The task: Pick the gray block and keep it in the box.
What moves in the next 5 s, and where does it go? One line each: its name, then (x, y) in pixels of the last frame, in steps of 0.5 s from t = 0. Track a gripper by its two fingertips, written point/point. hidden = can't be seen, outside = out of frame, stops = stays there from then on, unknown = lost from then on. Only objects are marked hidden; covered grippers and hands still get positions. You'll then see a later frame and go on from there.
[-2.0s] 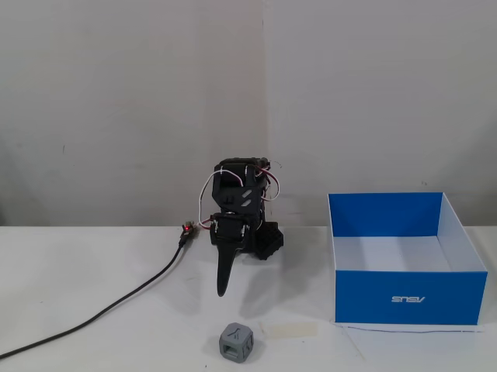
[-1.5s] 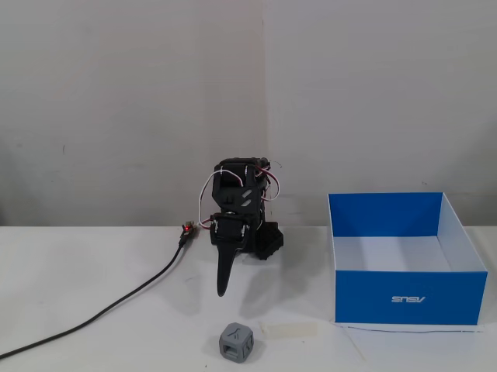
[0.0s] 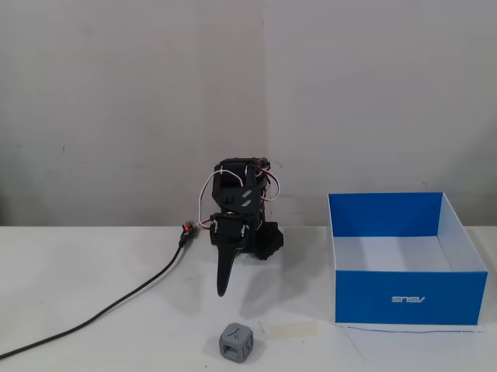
gray block: (236, 343) (236, 343) (236, 343) (236, 343) (236, 343) (236, 343) (236, 342) (237, 334) (258, 303) (330, 247) (386, 212)
gripper: (225, 298)/(225, 298) (226, 294)/(226, 294) (233, 294)/(233, 294) (242, 301)/(235, 305) (242, 322)/(230, 333) (243, 335)/(229, 350) (246, 342)/(234, 356) (245, 344)/(236, 354) (259, 311)/(253, 319) (335, 255)/(345, 258) (385, 221)/(401, 221)

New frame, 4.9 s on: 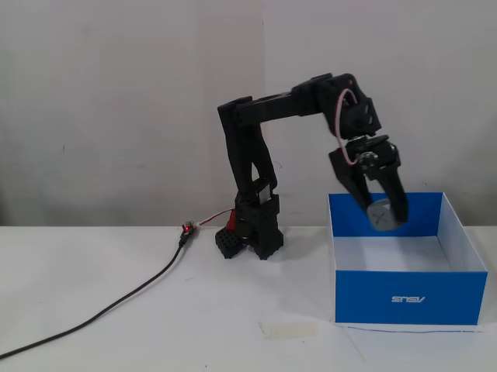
gray block: (384, 215) (397, 203) (378, 259) (370, 281) stops
gripper: (380, 225)/(397, 225) (388, 213)/(406, 212) (385, 214)/(403, 213) (338, 236)/(338, 236) (248, 269)/(248, 269) (217, 286)/(217, 286) (216, 291)/(216, 291) (221, 293)/(221, 293) (226, 294)/(226, 294) stops

